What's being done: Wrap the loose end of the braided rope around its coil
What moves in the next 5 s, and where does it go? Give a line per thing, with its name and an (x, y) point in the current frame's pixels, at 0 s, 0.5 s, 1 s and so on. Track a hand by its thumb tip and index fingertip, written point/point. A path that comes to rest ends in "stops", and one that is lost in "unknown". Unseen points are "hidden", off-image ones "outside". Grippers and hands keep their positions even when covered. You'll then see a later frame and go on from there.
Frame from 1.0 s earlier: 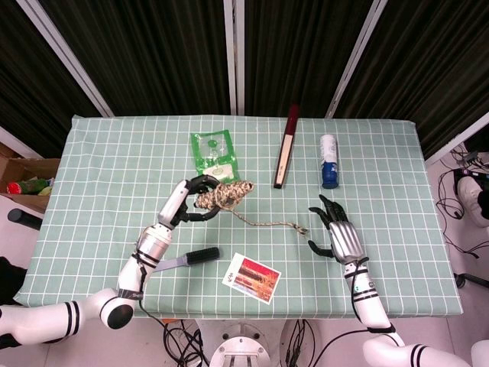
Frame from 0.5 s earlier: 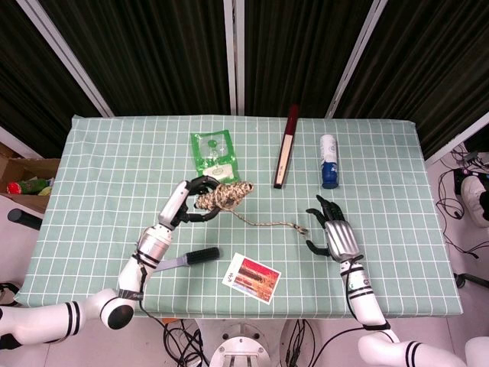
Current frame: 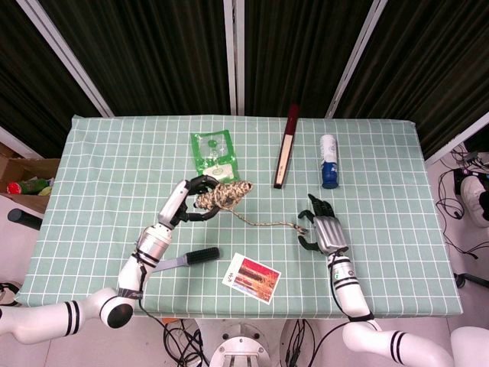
braided rope coil: (227, 196) (225, 196) (225, 196) (225, 195) (219, 188) (206, 169) (215, 183) (231, 209) (245, 230) (239, 232) (210, 204)
left robot hand: (218, 206)/(220, 185) (216, 206)/(218, 184) (216, 206)/(218, 184) (216, 205)/(217, 184) (211, 199)/(211, 177) (199, 181)/(196, 160) (209, 192)/(208, 172) (227, 219)/(230, 199) (239, 242)/(243, 221) (229, 247)/(239, 220) (212, 223)/(211, 189)
right robot hand: (300, 237)/(299, 216) (298, 233)/(297, 222) (299, 232)/(299, 226) (301, 228)/(301, 223) (303, 221)/(302, 216) (295, 216)/(292, 211) (269, 193)/(264, 188) (218, 160)/(213, 156) (216, 137)/(212, 131) (246, 134)/(244, 129) (278, 156)/(275, 151)

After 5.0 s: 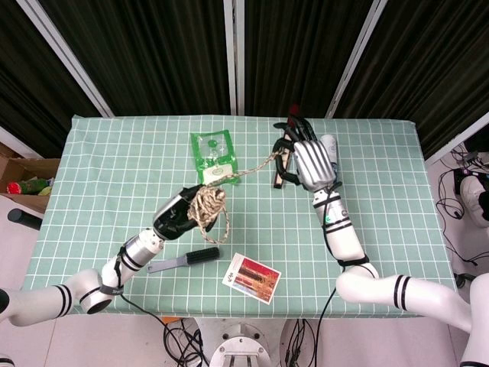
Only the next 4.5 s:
braided rope coil: (210, 204) (189, 182) (189, 166) (214, 177) (234, 198) (237, 213) (236, 213) (228, 210) (221, 202) (220, 201)
left robot hand: (212, 223)/(211, 189) (199, 200)/(183, 167) (183, 184)/(181, 158) (204, 196)/(202, 171) (223, 217)/(223, 192) (231, 228)/(233, 201) (225, 229)/(235, 199) (216, 225)/(227, 194) (210, 218)/(220, 186) (209, 217)/(219, 186)
right robot hand: (278, 156)/(275, 151) (300, 193)/(297, 189) (296, 228)/(291, 223) (241, 231)/(235, 224) (204, 199)/(198, 192) (218, 168)/(214, 162) (238, 165)/(234, 161) (256, 174)/(253, 170) (274, 183)/(271, 178) (280, 191)/(277, 187)

